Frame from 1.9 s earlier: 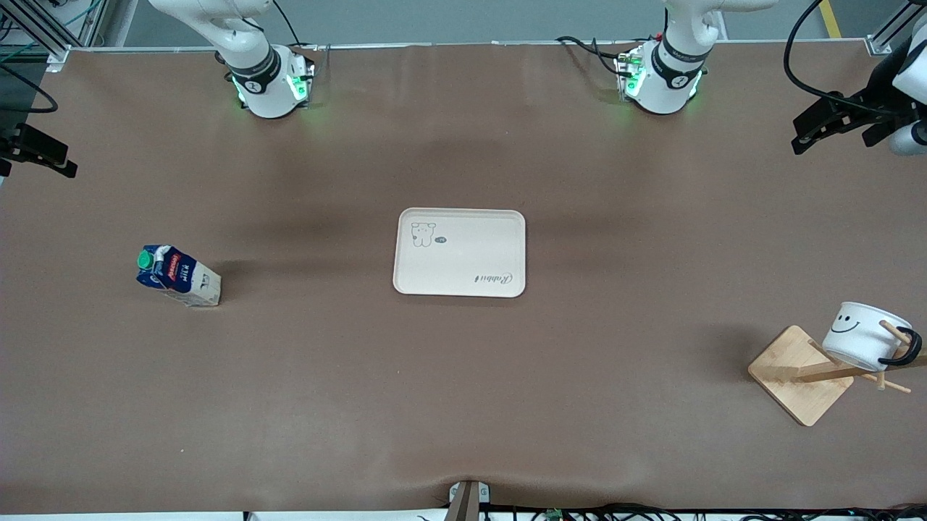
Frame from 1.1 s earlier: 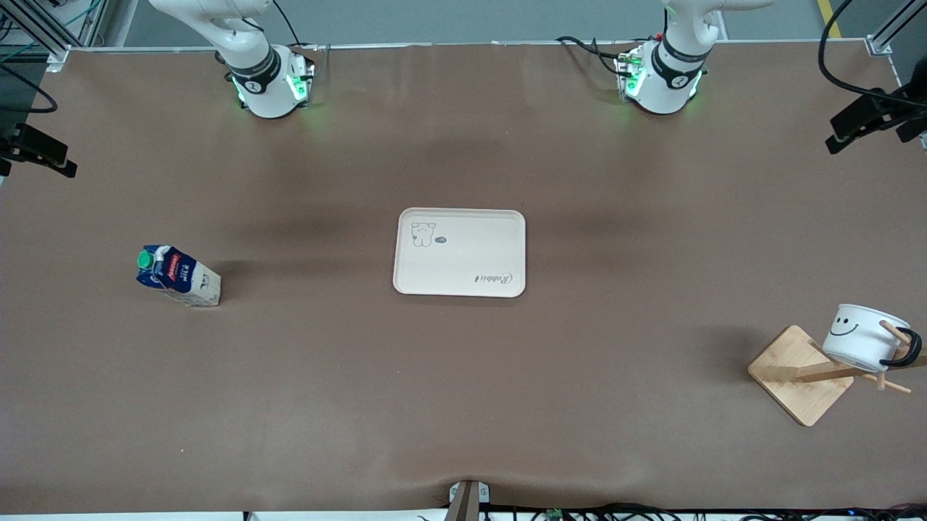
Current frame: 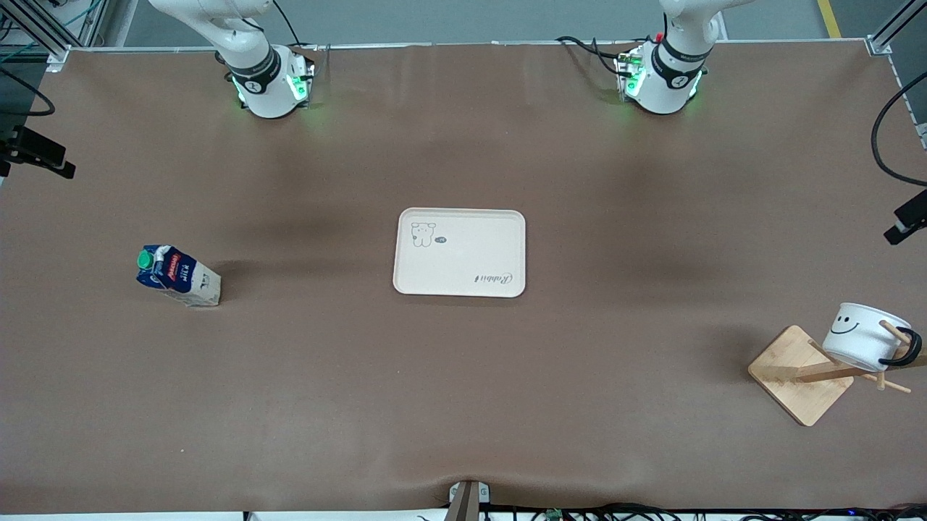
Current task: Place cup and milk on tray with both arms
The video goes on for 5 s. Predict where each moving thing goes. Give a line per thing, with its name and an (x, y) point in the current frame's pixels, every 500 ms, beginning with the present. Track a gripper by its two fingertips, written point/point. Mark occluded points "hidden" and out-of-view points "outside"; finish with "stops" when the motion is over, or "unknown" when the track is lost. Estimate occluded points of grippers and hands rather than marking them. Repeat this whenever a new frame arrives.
white smiley cup: (869, 336) (869, 336) (871, 337) (873, 338) (861, 335) (841, 328) (821, 322) (769, 312) (676, 297) (593, 273) hidden
robot's left gripper: (890, 239)/outside (859, 279)/(903, 279) (848, 308)/(876, 308) (850, 322)/(869, 322) (852, 328)/(855, 329) (843, 326)/(846, 326) (808, 308)/(811, 309) (753, 297)/(756, 297) (664, 282)/(667, 282) (575, 260)/(579, 259) (515, 244)/(518, 243)
robot's right gripper: (11, 171)/(71, 173) (11, 172)/(71, 174) (15, 177)/(74, 179) (18, 181)/(77, 182) (24, 194)/(82, 196) (28, 201)/(86, 202) (63, 222)/(117, 222) (74, 219)/(125, 219) (91, 225)/(140, 226) (106, 237)/(152, 238) (118, 256)/(162, 258)

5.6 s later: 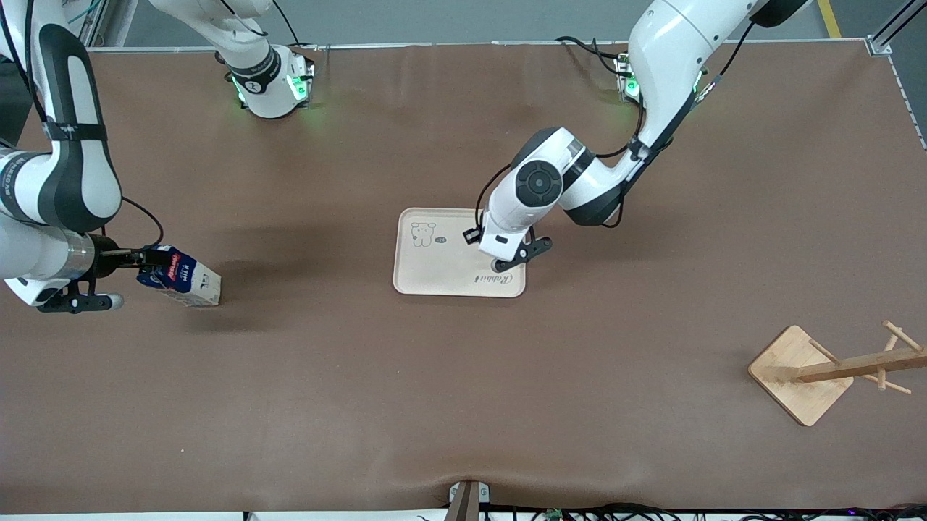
blue and white milk carton: (180, 275) (180, 275) (180, 275) (187, 270) (179, 247) (214, 230) (250, 213) (288, 200) (336, 210) (384, 220) hidden
robot's left gripper: (480, 234)/(483, 232) (485, 238)/(487, 236) (478, 244)/(487, 238) (472, 254)/(493, 240) (478, 276)/(509, 252) (559, 296)/(597, 272) (674, 300)/(715, 278) (764, 265)/(813, 249) (793, 193)/(856, 182) (805, 168)/(868, 160) (796, 164)/(859, 157)
robot's right gripper: (126, 262)/(168, 261) (131, 275)/(173, 274) (142, 275)/(170, 274) (151, 270)/(171, 269) (140, 249)/(162, 248) (161, 224)/(185, 222) (201, 208)/(227, 202) (261, 199)/(288, 195) (327, 215)/(352, 210) (375, 223)/(399, 219) (394, 228)/(416, 224)

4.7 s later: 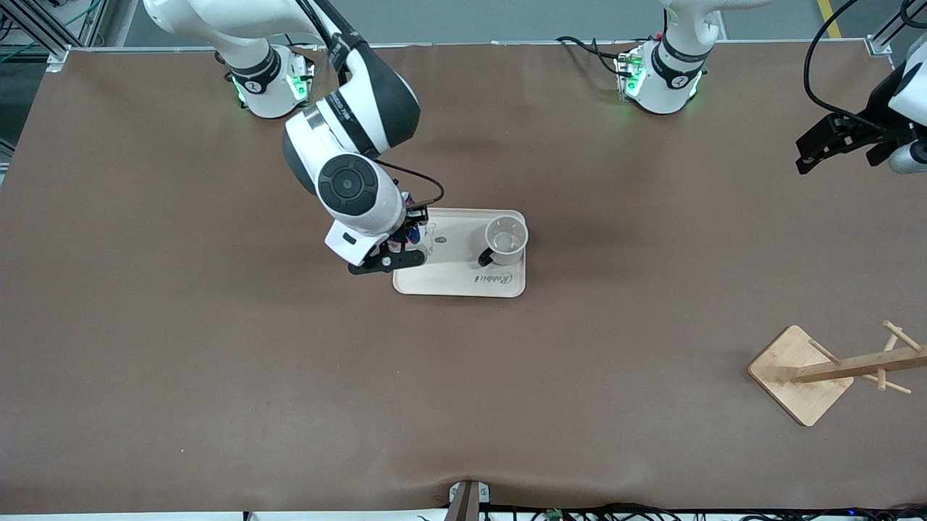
blue and white milk carton: (403, 224) hidden hidden hidden hidden hidden (433, 229) stops
robot's left gripper: (801, 167)/(865, 160) (795, 164)/(858, 157) (795, 166)/(858, 159) (799, 163)/(861, 155) (802, 160)/(865, 153) (797, 160)/(861, 153) (788, 158)/(851, 152) (784, 157)/(847, 151) (778, 157)/(841, 151) (774, 157)/(836, 152) (777, 171)/(837, 162)
robot's right gripper: (385, 227)/(408, 224) (400, 229)/(422, 226) (413, 229)/(434, 226) (404, 230)/(440, 226) (402, 229)/(444, 227) (417, 230)/(462, 229) (325, 244)/(374, 252) (159, 229)/(205, 252) (102, 208)/(149, 227) (93, 201)/(138, 214) (104, 189)/(156, 196)

